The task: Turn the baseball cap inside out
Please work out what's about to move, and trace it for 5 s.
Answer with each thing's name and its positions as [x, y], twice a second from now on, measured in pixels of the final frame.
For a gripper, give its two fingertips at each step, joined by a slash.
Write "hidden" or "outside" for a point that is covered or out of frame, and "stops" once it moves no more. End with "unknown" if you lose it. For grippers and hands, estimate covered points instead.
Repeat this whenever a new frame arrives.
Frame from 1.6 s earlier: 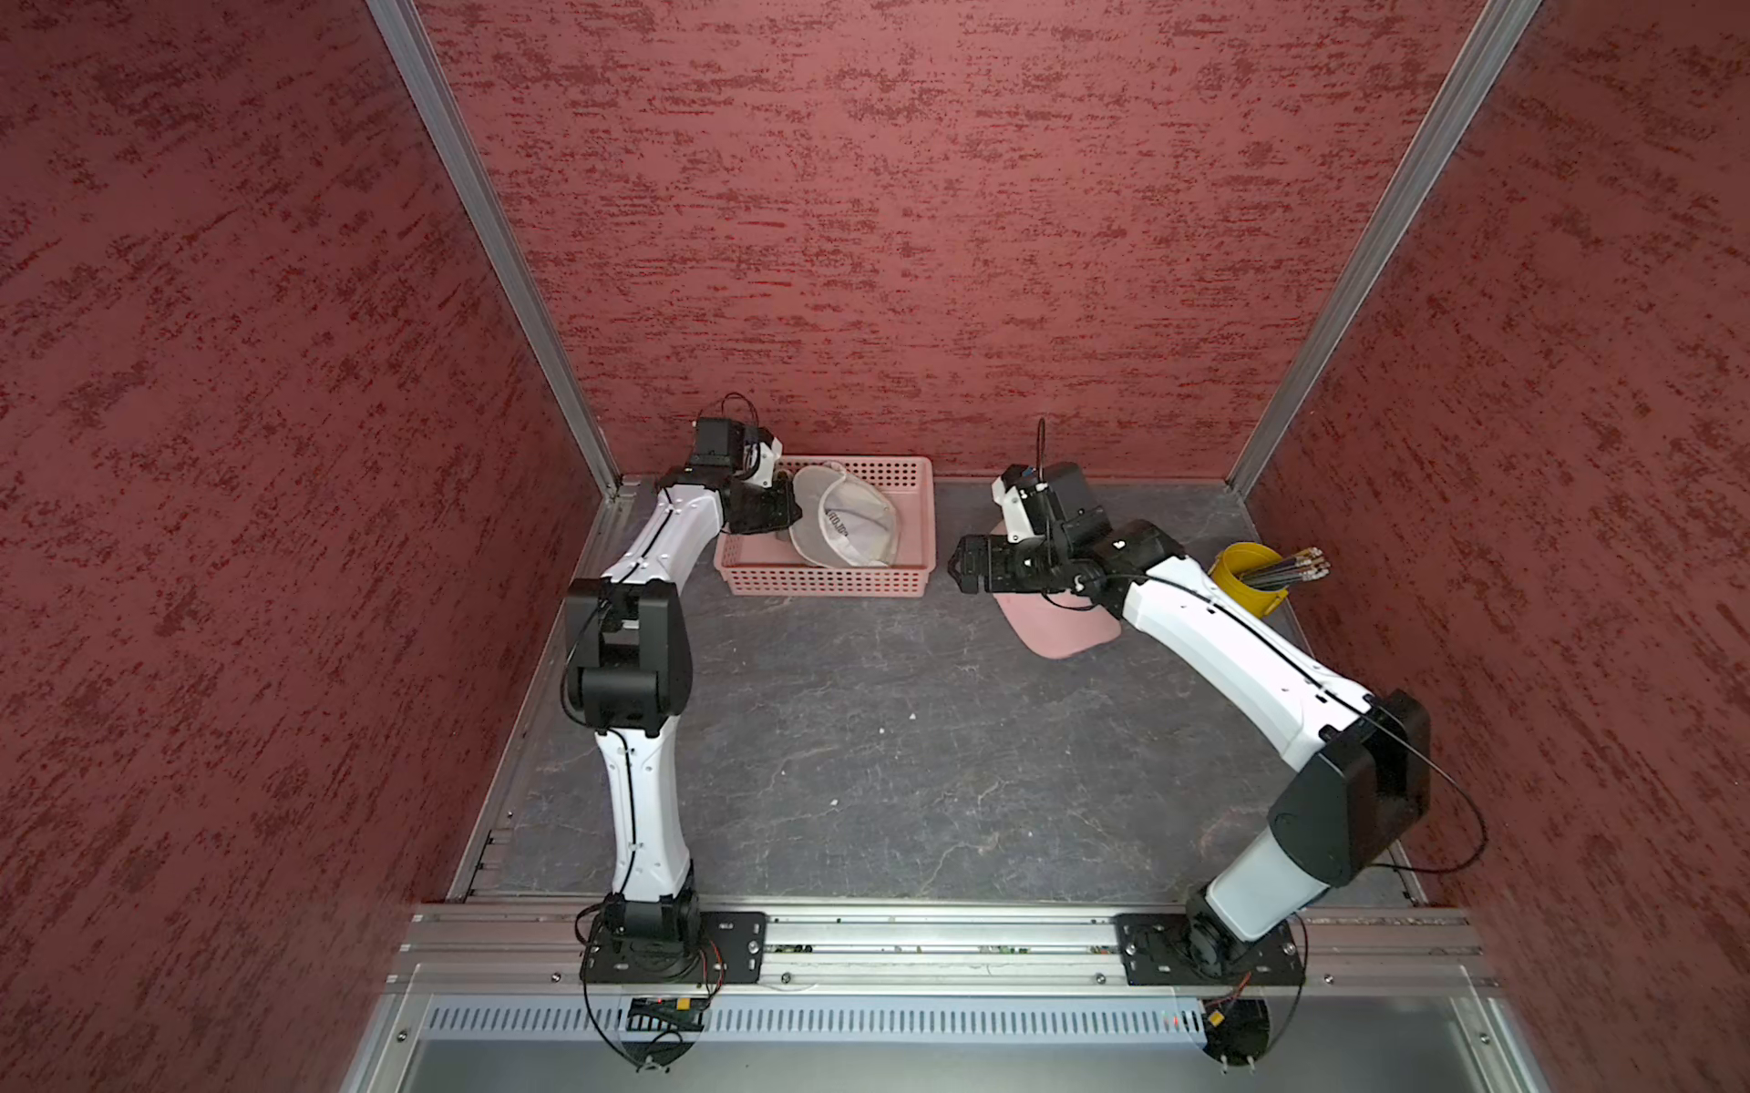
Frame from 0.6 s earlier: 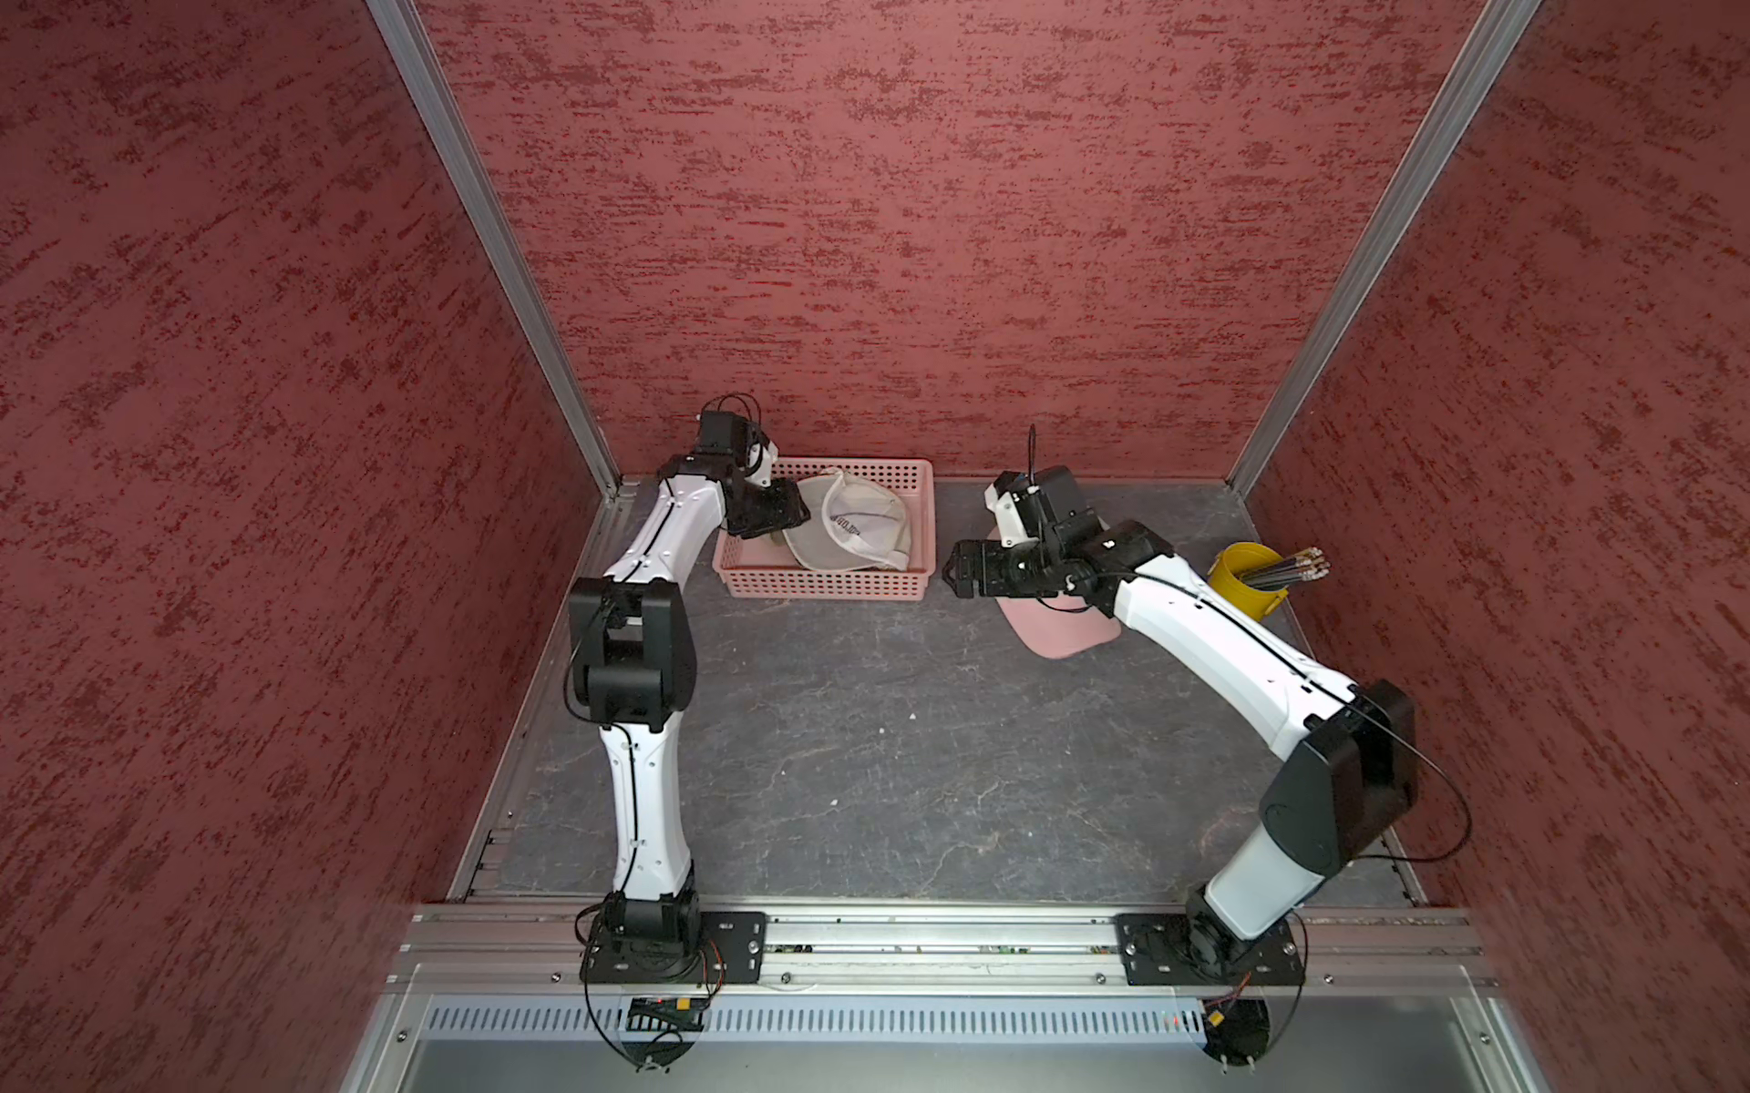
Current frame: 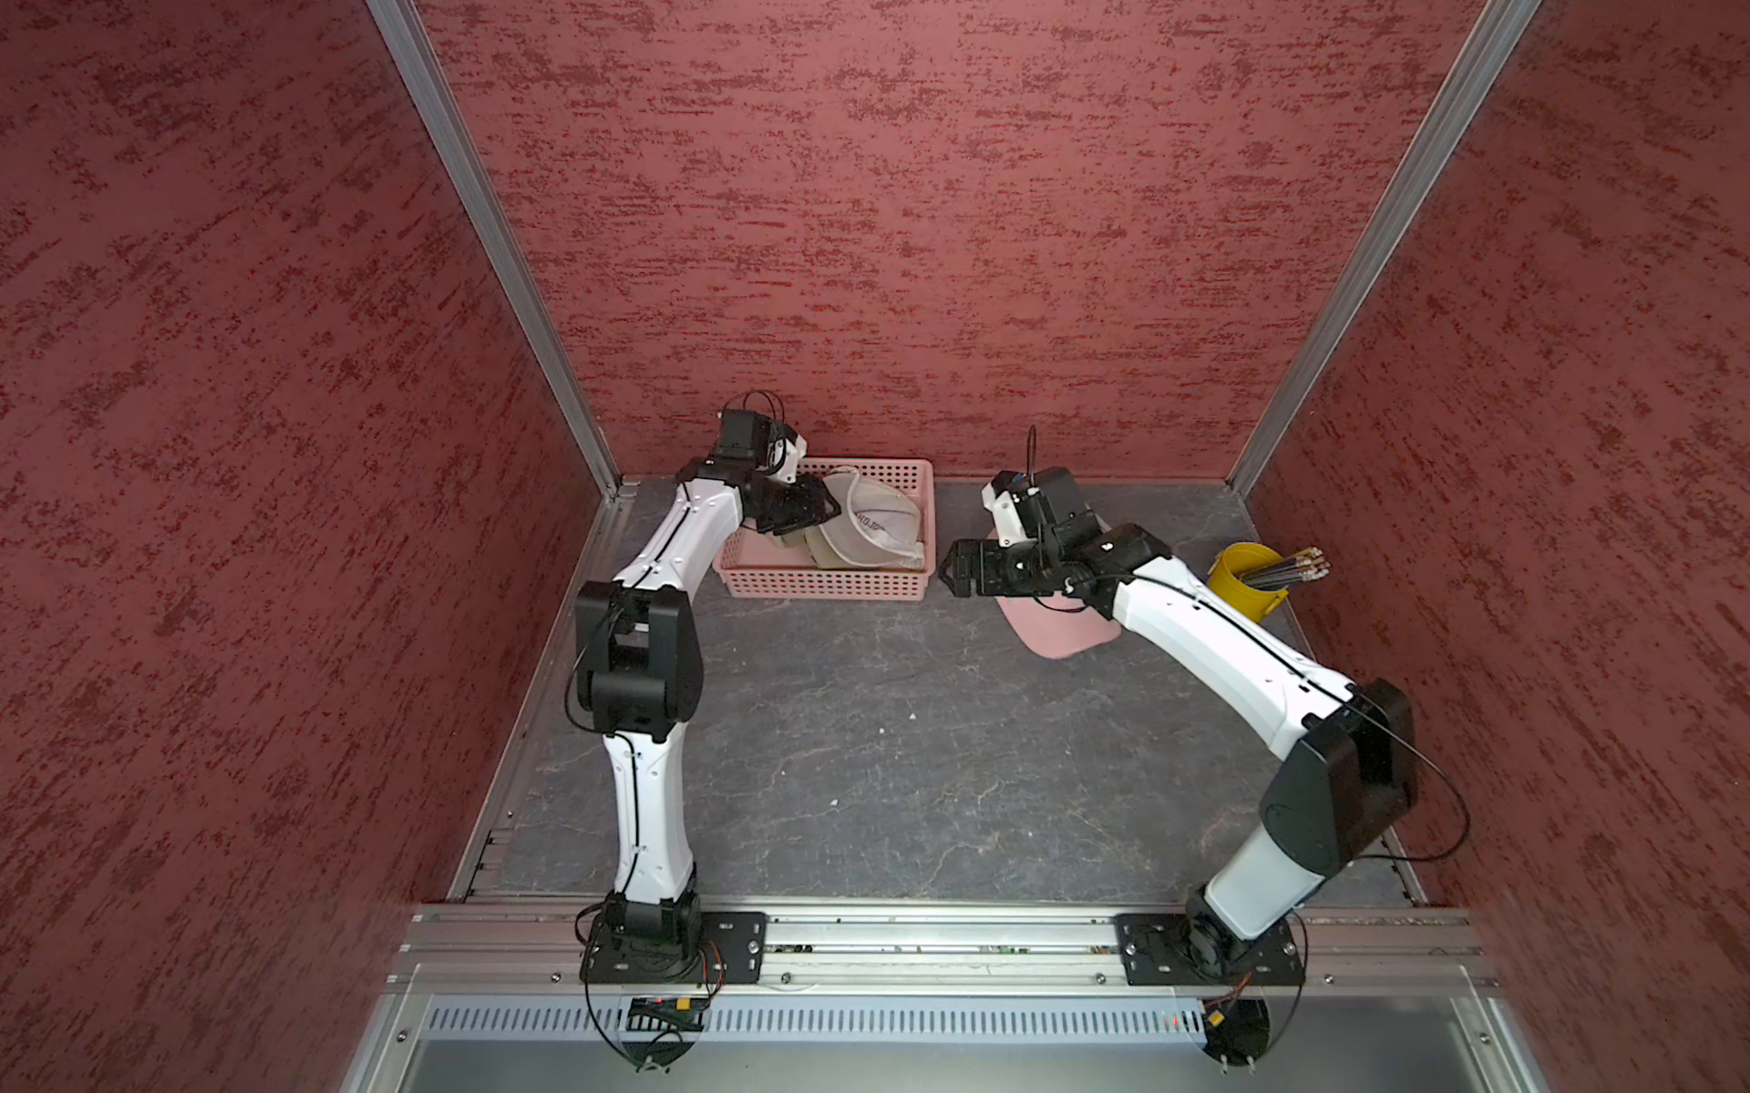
cream baseball cap: [870, 519] [886, 510] [902, 502] [914, 504] [926, 510] [957, 555] [919, 621] [922, 625] [922, 620] [911, 587] [875, 583]
pink plastic basket: [826, 527] [841, 521] [856, 515] stops
khaki baseball cap: [831, 530] [844, 523] [856, 515] stops
robot's left gripper: [815, 516]/[840, 509] [850, 511]/[874, 504] [855, 501]/[875, 492] [877, 494]/[886, 492] [865, 473]/[866, 473] [910, 585]/[912, 588] [897, 648]/[897, 651] [909, 651]/[908, 653] [896, 647]/[896, 649] [850, 595]/[852, 598] [814, 608]/[817, 611]
robot's right gripper: [941, 572]/[997, 573] [939, 571]/[995, 572] [925, 566]/[975, 557] [915, 552]/[962, 543] [953, 505]/[1015, 497] [1024, 485]/[1093, 480] [964, 574]/[1017, 547] [917, 616]/[959, 582] [993, 594]/[1001, 591] [987, 601]/[1009, 603] [1030, 520]/[1069, 514]

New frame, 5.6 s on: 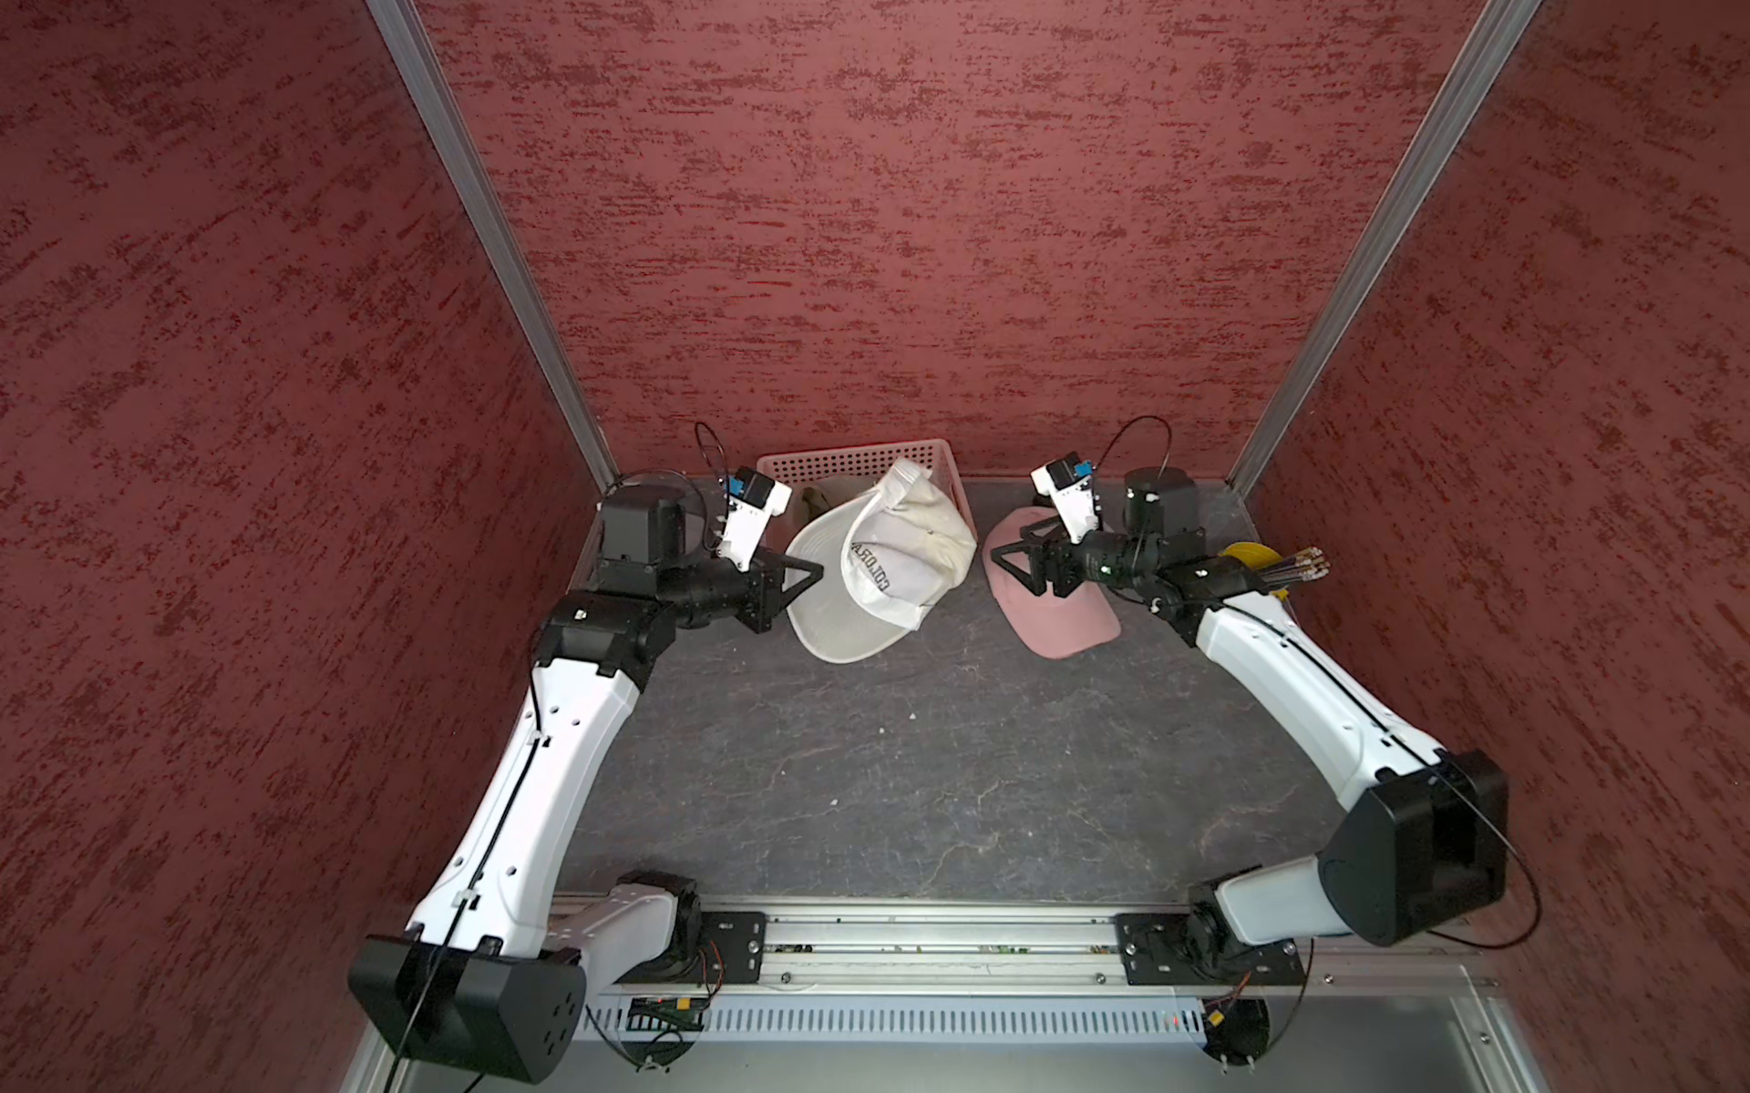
cream baseball cap: [883, 560] [856, 527] [863, 543] [868, 592] [878, 630] [879, 644] [885, 654] [878, 653] [864, 623] [888, 616] [908, 618]
robot's left gripper: [818, 569]/[820, 571] [813, 530]/[815, 528] [830, 546]/[832, 544] [837, 561]/[846, 552] [790, 527]/[830, 543] [855, 543]/[871, 590] [879, 599]/[882, 617] [866, 605]/[867, 607] [861, 574]/[864, 576] [874, 579]/[876, 581] [901, 581]/[902, 582]
robot's right gripper: [991, 555]/[1019, 534] [920, 601]/[958, 560] [889, 586]/[932, 542] [896, 601]/[899, 597] [917, 634]/[918, 630] [915, 647]/[916, 641] [917, 641]/[918, 635] [915, 590]/[945, 549] [919, 580]/[956, 561] [936, 583]/[940, 581] [941, 579]/[946, 573]

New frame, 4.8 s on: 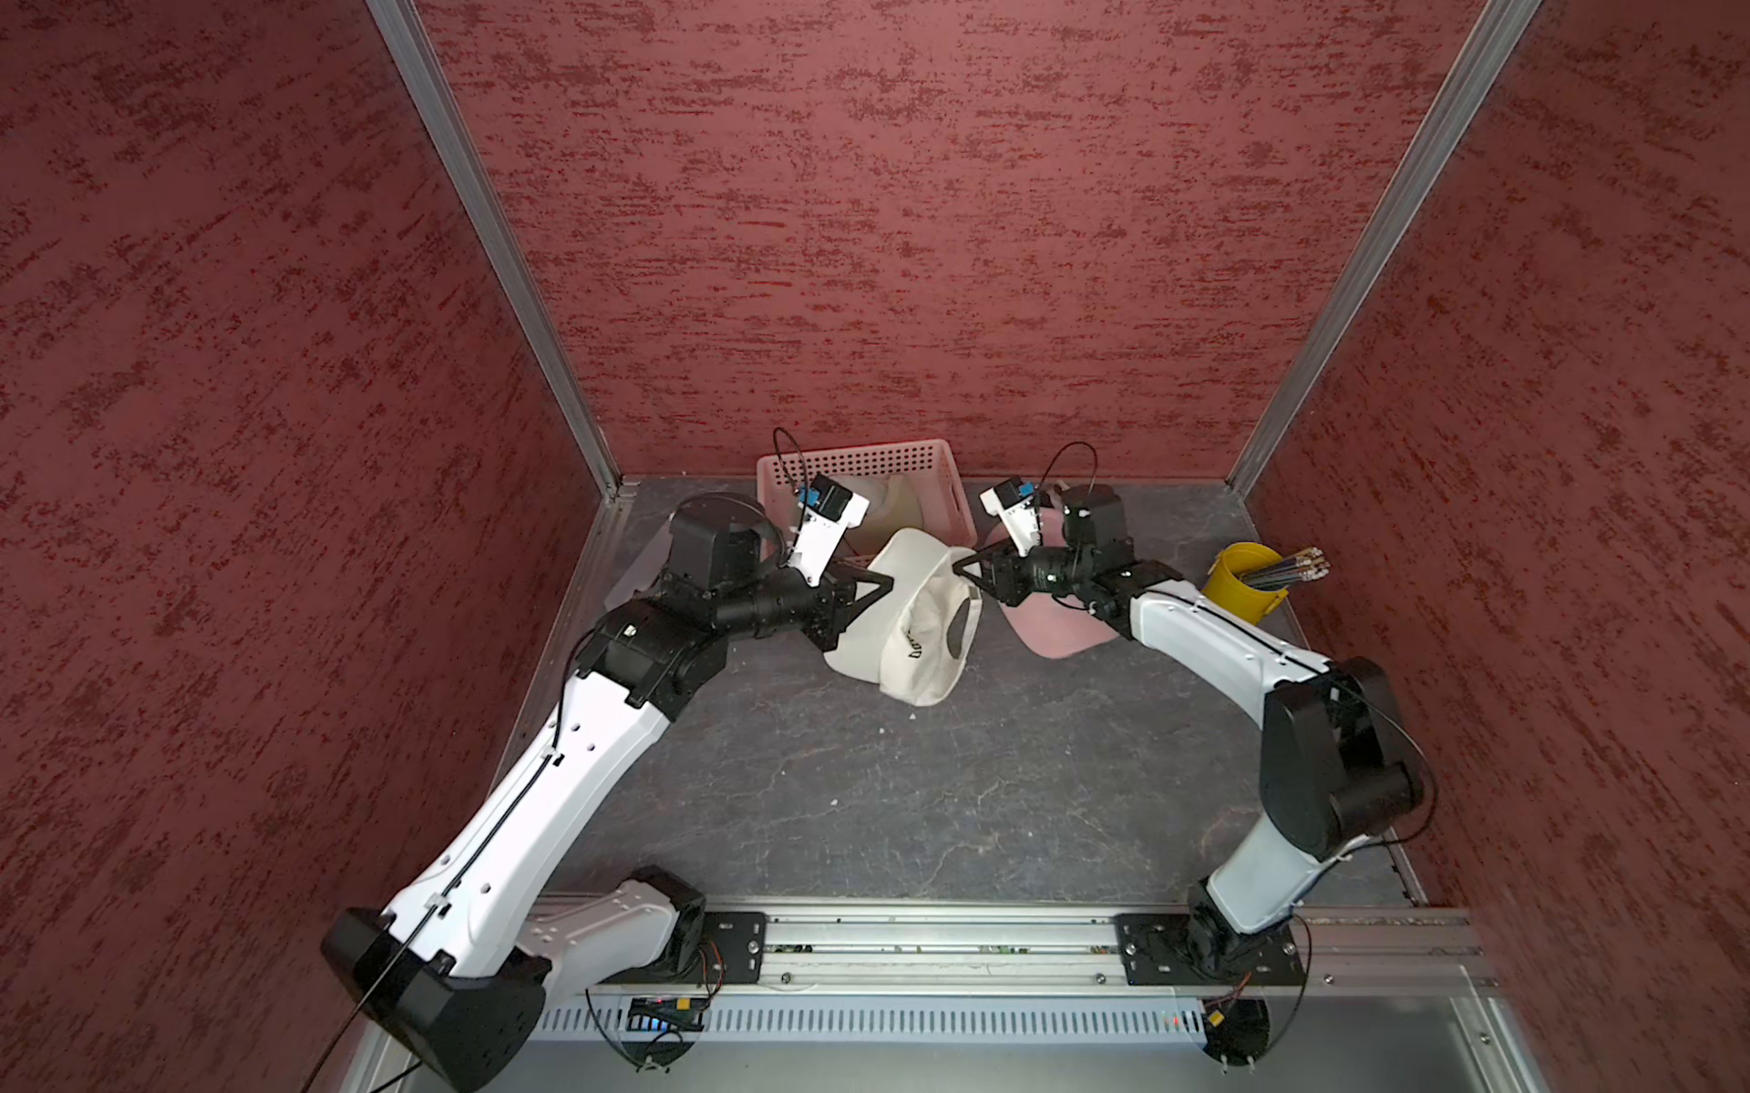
cream baseball cap: [908, 615] [919, 586] [904, 548] [883, 541] [874, 550] [895, 570] [912, 585] [883, 567] [877, 546] [910, 573] [919, 596]
robot's left gripper: [889, 582]/[892, 583] [905, 546]/[907, 547] [850, 497]/[852, 496] [792, 510]/[793, 508] [798, 527]/[799, 524] [805, 579]/[805, 577] [848, 618]/[848, 615] [806, 583]/[806, 581] [824, 520]/[824, 518] [849, 528]/[850, 528] [867, 543]/[868, 544]
robot's right gripper: [957, 566]/[963, 561] [922, 587]/[932, 575] [944, 543]/[973, 532] [968, 566]/[1006, 541] [911, 601]/[954, 557] [956, 529]/[962, 526] [985, 525]/[998, 521] [931, 565]/[975, 542] [971, 633]/[1012, 608] [996, 620]/[1025, 608] [998, 606]/[1028, 594]

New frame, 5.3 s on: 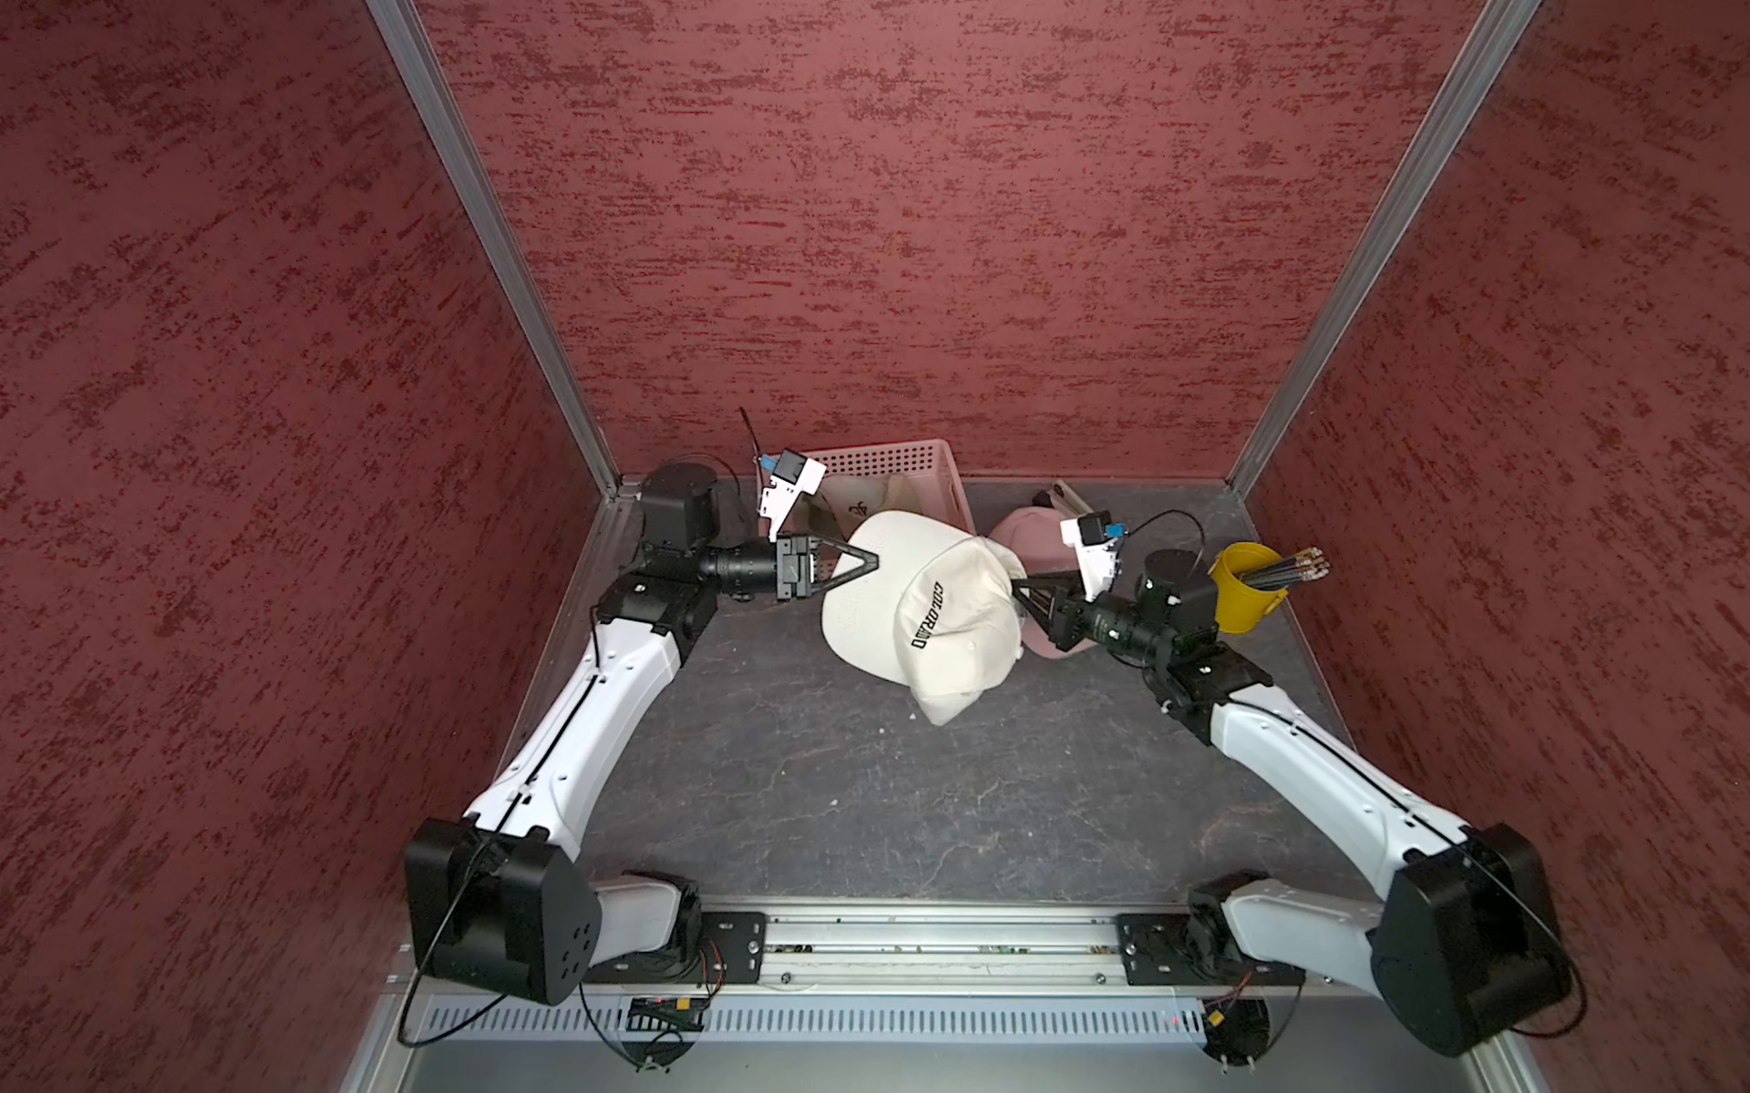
cream baseball cap: [924, 609] [912, 633] [903, 659] [894, 639] [878, 548] [864, 515] [911, 559] [927, 569] [933, 599] [936, 629] [936, 650]
robot's left gripper: [875, 562]/[876, 562] [843, 566]/[844, 567] [864, 622]/[865, 625] [871, 677]/[872, 681] [888, 567]/[889, 570] [804, 458]/[807, 458] [855, 539]/[857, 536] [869, 552]/[871, 549] [849, 547]/[874, 523] [865, 570]/[893, 608] [884, 582]/[900, 625]
robot's right gripper: [1009, 585]/[1015, 582] [1002, 643]/[1002, 641] [999, 658]/[999, 656] [982, 606]/[991, 593] [998, 556]/[1029, 553] [990, 570]/[1024, 567] [879, 612]/[917, 565] [885, 594]/[914, 562] [946, 563]/[947, 561] [940, 581]/[941, 578] [931, 604]/[932, 602]

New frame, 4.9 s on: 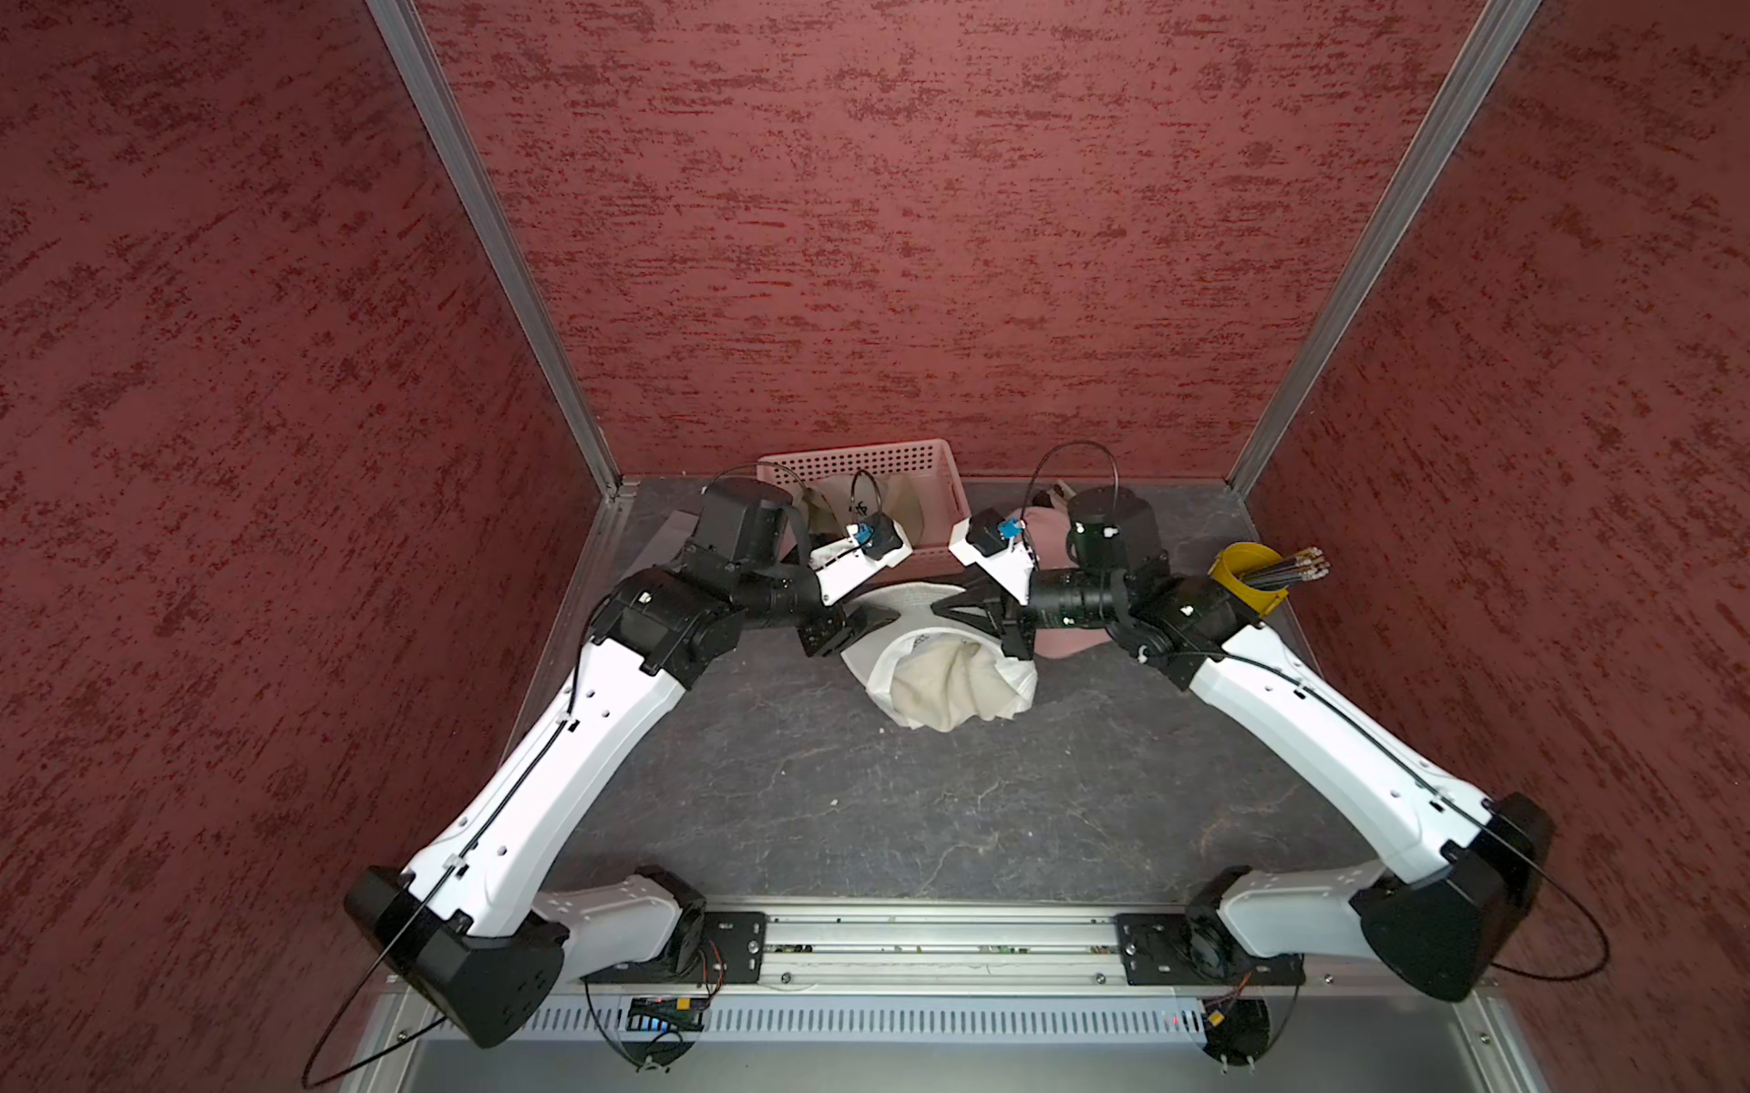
cream baseball cap: [938, 653] [928, 639] [926, 612] [930, 577] [925, 563] [923, 553] [918, 536] [924, 538] [922, 550] [894, 523] [863, 496]
robot's left gripper: [877, 570]/[896, 616] [896, 617]/[897, 620] [872, 568]/[874, 571] [879, 564]/[880, 567] [884, 550]/[886, 552] [877, 555]/[879, 557] [879, 528]/[882, 528] [897, 537]/[900, 538] [900, 558]/[903, 559] [856, 531]/[859, 531] [827, 500]/[830, 498]
robot's right gripper: [933, 607]/[934, 605] [916, 600]/[916, 597] [982, 572]/[1007, 538] [995, 584]/[1013, 552] [994, 535]/[995, 534] [1005, 545]/[1006, 546] [1001, 558]/[1037, 558] [952, 520]/[953, 520] [944, 486]/[956, 491] [976, 537]/[1007, 534] [993, 569]/[1016, 584]

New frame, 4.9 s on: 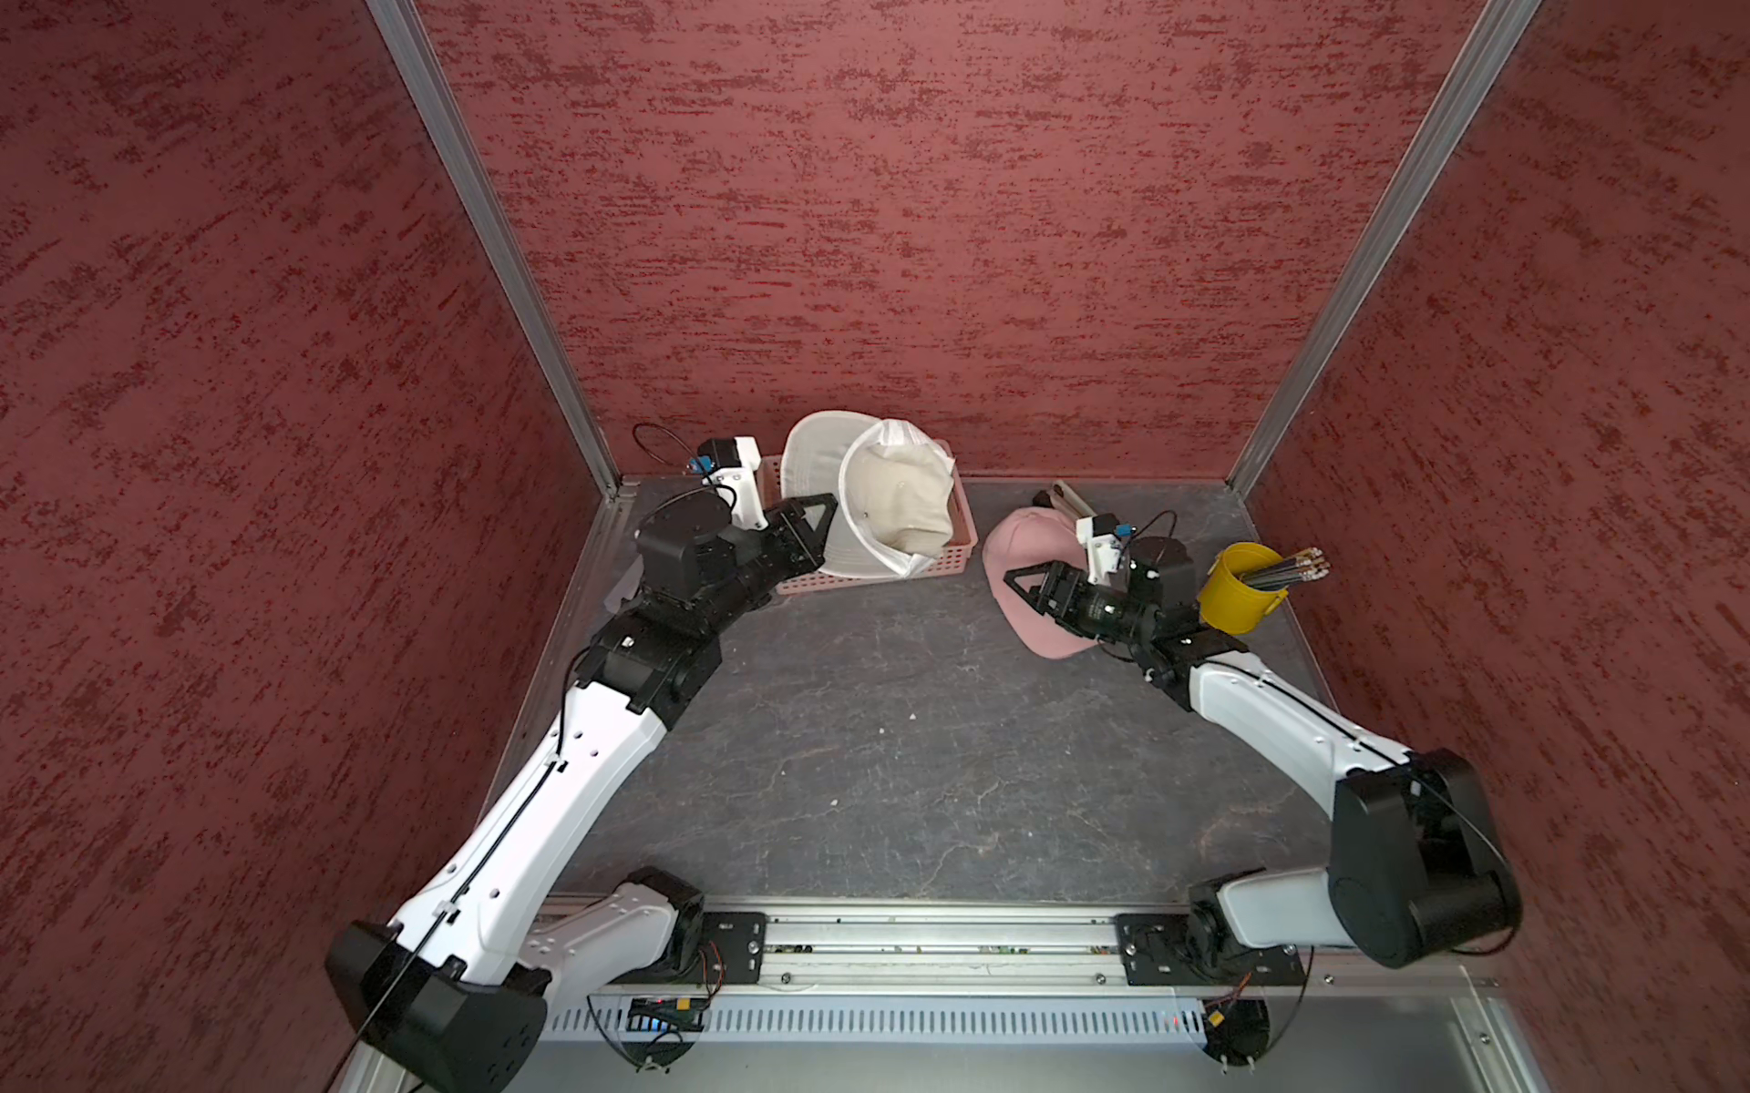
cream baseball cap: [867, 495] [848, 503] [850, 507] [853, 510] [838, 507] [841, 513] [850, 523] [859, 533] [866, 548] [873, 564] [880, 579]
robot's left gripper: [831, 501]/[833, 500] [818, 507]/[820, 505] [820, 516]/[822, 513] [823, 521]/[825, 518] [810, 521]/[812, 519] [804, 522]/[805, 519] [826, 525]/[827, 523] [822, 533]/[823, 531] [822, 535]/[824, 533] [823, 530]/[825, 528] [840, 542]/[842, 542]
robot's right gripper: [1003, 576]/[1026, 591] [916, 584]/[958, 568] [918, 574]/[969, 559] [917, 549]/[969, 534] [954, 567]/[954, 567] [922, 614]/[964, 585] [909, 583]/[954, 555] [916, 573]/[964, 545] [928, 576]/[939, 568] [919, 655]/[921, 652] [896, 731]/[905, 698]

